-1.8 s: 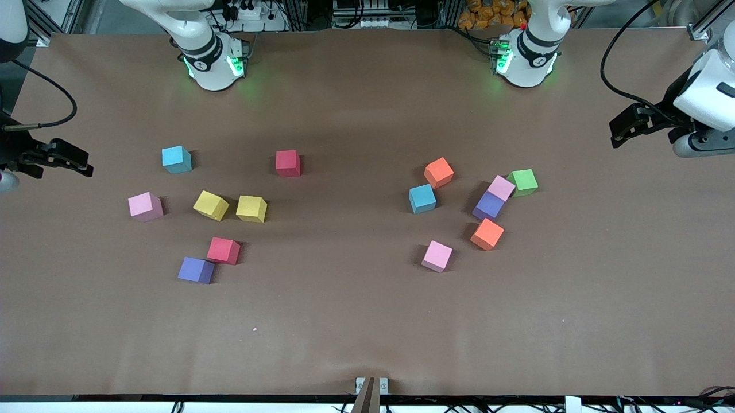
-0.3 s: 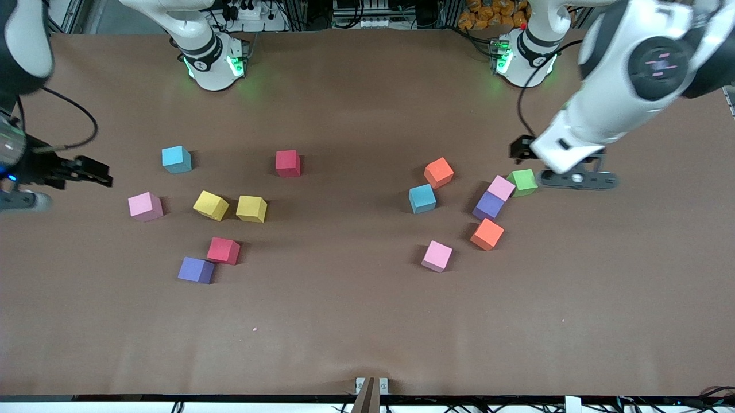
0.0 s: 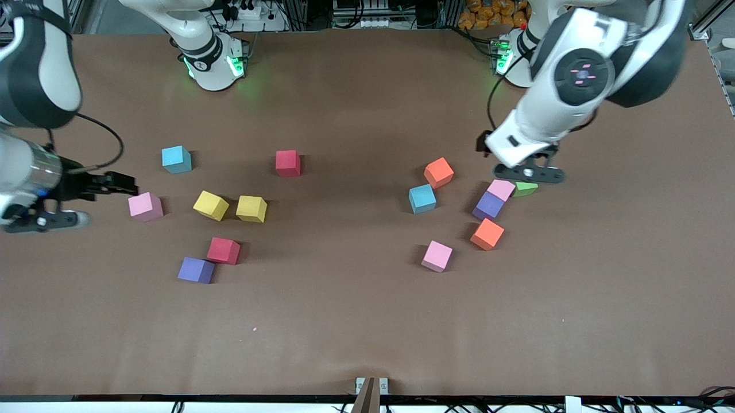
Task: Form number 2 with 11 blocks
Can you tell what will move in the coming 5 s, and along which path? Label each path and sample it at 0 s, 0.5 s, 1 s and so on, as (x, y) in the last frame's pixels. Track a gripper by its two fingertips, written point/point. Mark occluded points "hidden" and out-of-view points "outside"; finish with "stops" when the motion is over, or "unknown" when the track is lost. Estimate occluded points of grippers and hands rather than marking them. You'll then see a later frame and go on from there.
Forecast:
orange cube: (439, 173) (439, 173) (439, 173) (439, 173) (439, 173) (439, 173) (421, 161) (403, 148) (384, 135) (377, 132) (372, 130)
robot's left gripper: (487, 155)/(527, 158) (453, 152)/(489, 152) (437, 170)/(466, 158) (427, 175)/(452, 157) (427, 175)/(450, 158) (430, 176)/(452, 159) (431, 177)/(451, 163) (421, 172)/(437, 165) (376, 133)/(393, 133) (361, 121)/(377, 124) (364, 127)/(380, 127)
robot's right gripper: (99, 197)/(138, 192) (154, 222)/(188, 217) (179, 249)/(210, 246) (190, 249)/(220, 249) (190, 254)/(222, 256) (198, 253)/(228, 256) (203, 251)/(232, 254) (203, 250)/(233, 253) (205, 249)/(234, 253) (209, 250)/(233, 253) (214, 250)/(232, 253)

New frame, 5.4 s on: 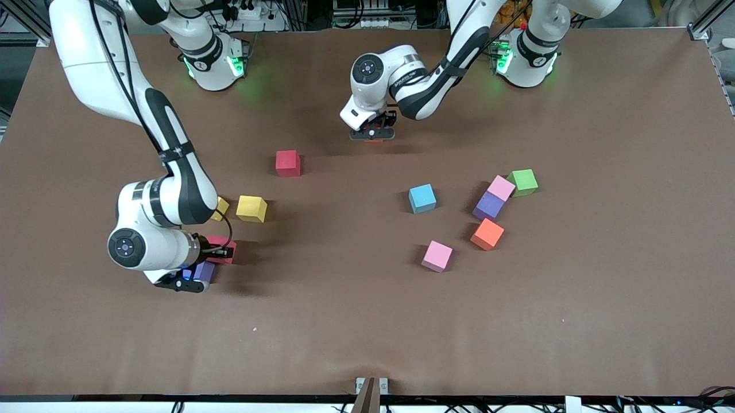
red cube: (220, 249) (226, 244) (246, 235) (278, 222) (292, 211) (314, 161) (323, 152) (337, 140) (344, 136) (348, 133) (352, 132)
light blue cube: (421, 198) (421, 198) (421, 198) (421, 198) (421, 198) hidden hidden hidden hidden hidden (418, 166)
robot's left gripper: (365, 128)/(381, 127) (354, 128)/(382, 125) (365, 151)/(395, 145) (399, 201)/(428, 192) (406, 213)/(435, 203) (409, 201)/(437, 192) (409, 199)/(437, 190) (409, 194)/(437, 186) (417, 196)/(434, 190) (427, 187)/(440, 176) (415, 168)/(424, 154)
robot's right gripper: (209, 249)/(228, 251) (216, 244)/(236, 244) (229, 238)/(248, 230) (266, 224)/(282, 210) (290, 209)/(302, 191) (302, 185)/(310, 166) (324, 157)/(327, 138) (338, 147)/(338, 130) (346, 139)/(347, 123) (350, 137)/(351, 121) (352, 139)/(353, 123)

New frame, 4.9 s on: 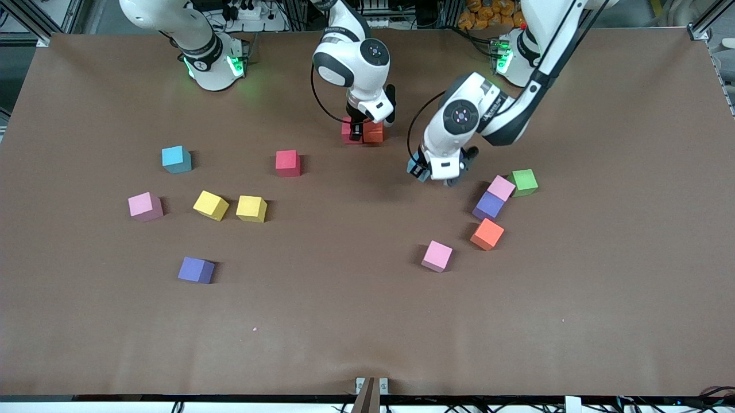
light blue cube: (419, 168) (416, 159) (413, 151) (407, 142) (402, 137) (398, 134) (396, 133) stops
robot's left gripper: (416, 172)/(426, 158) (412, 163)/(415, 147) (410, 155)/(411, 139) (406, 149)/(407, 133) (400, 145)/(401, 129) (397, 141)/(398, 125) (394, 139)/(394, 123) stops
robot's right gripper: (352, 139)/(353, 123) (352, 139)/(353, 122) (351, 140)/(353, 116) (339, 143)/(343, 117) (292, 181)/(305, 155) (276, 176)/(297, 156) (270, 164)/(297, 154) (272, 164)/(301, 158) stops

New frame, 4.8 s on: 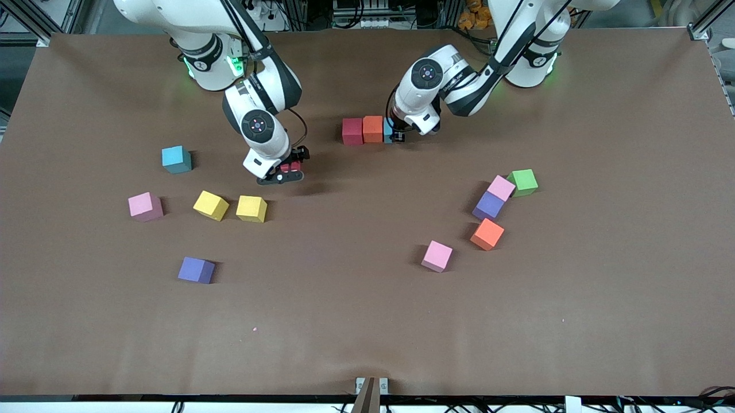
red cube: (287, 163) (287, 163) (292, 167) (309, 168) (326, 169) (355, 163) (382, 157) (393, 150) stops
robot's left gripper: (393, 138)/(392, 123) (392, 138)/(392, 123) (392, 141)/(392, 118) (393, 139)/(393, 112) (406, 145)/(409, 117) (431, 180)/(442, 151) (451, 206)/(473, 185) (477, 222)/(506, 210) (479, 224)/(511, 228) (475, 228)/(505, 238) (472, 229)/(502, 240)
robot's right gripper: (272, 164)/(300, 160) (279, 164)/(297, 162) (283, 168)/(301, 166) (291, 167)/(310, 165) (314, 164)/(333, 163) (348, 155)/(367, 155) (372, 156)/(390, 155) (383, 147)/(400, 146) (384, 147)/(402, 146) (385, 145)/(402, 144) (378, 146)/(406, 144)

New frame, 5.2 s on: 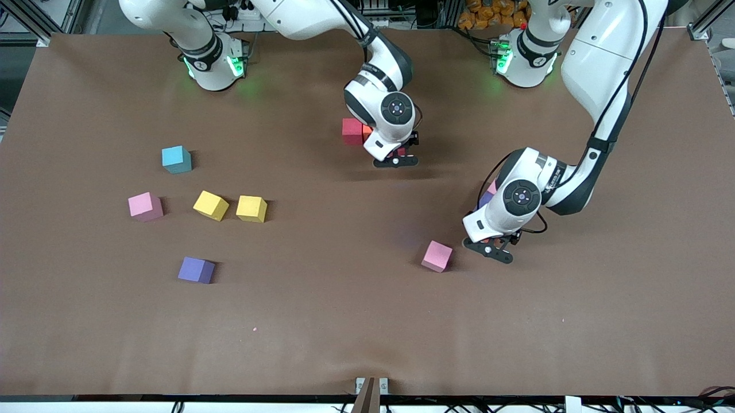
orange cube: (487, 234) (485, 233) hidden hidden hidden (402, 174) (399, 170) (398, 167) stops
robot's left gripper: (472, 229)/(501, 240) (469, 233)/(488, 239) (438, 218)/(458, 220) (410, 196)/(429, 194) (396, 185)/(414, 181) (389, 177)/(407, 174) (386, 171)/(404, 168) (386, 170)/(404, 167) (385, 166)/(402, 164) (381, 166)/(409, 162) (387, 175)/(416, 170)
robot's right gripper: (378, 146)/(406, 145) (373, 152)/(403, 151) (322, 190)/(353, 195) (256, 229)/(287, 233) (191, 259)/(222, 261) (173, 278)/(203, 280) (176, 282)/(205, 283) (173, 278)/(203, 281) (177, 273)/(206, 277) (182, 270)/(209, 273) (187, 273)/(205, 275)

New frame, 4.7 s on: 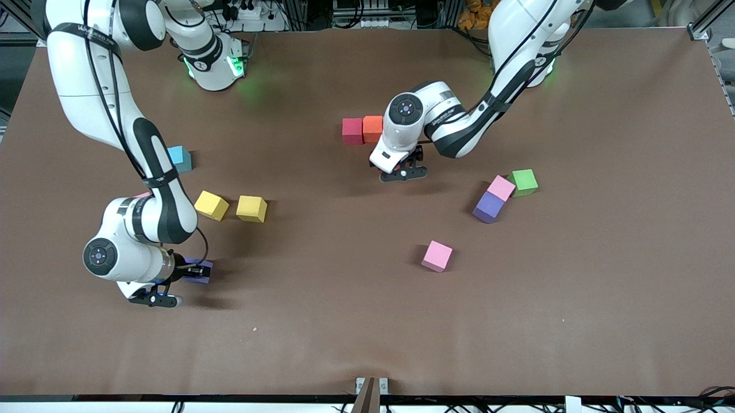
purple cube: (196, 271) (198, 271) (242, 247) (286, 222) (328, 198) (343, 188) (358, 178) (368, 171) (370, 169) stops
robot's left gripper: (380, 168)/(408, 163) (394, 185)/(425, 178) (422, 228)/(451, 215) (440, 250)/(466, 233) (430, 262)/(451, 239) (428, 263)/(446, 240) (431, 264)/(447, 242) (432, 261)/(443, 247) (437, 261)/(448, 246) (440, 260)/(450, 244) (431, 255)/(439, 237)
robot's right gripper: (187, 271)/(206, 273) (188, 275)/(207, 274) (236, 266)/(252, 253) (305, 236)/(313, 218) (330, 204)/(333, 186) (361, 187)/(361, 170) (367, 180)/(366, 164) (368, 180)/(366, 164) (371, 179)/(370, 163) stops

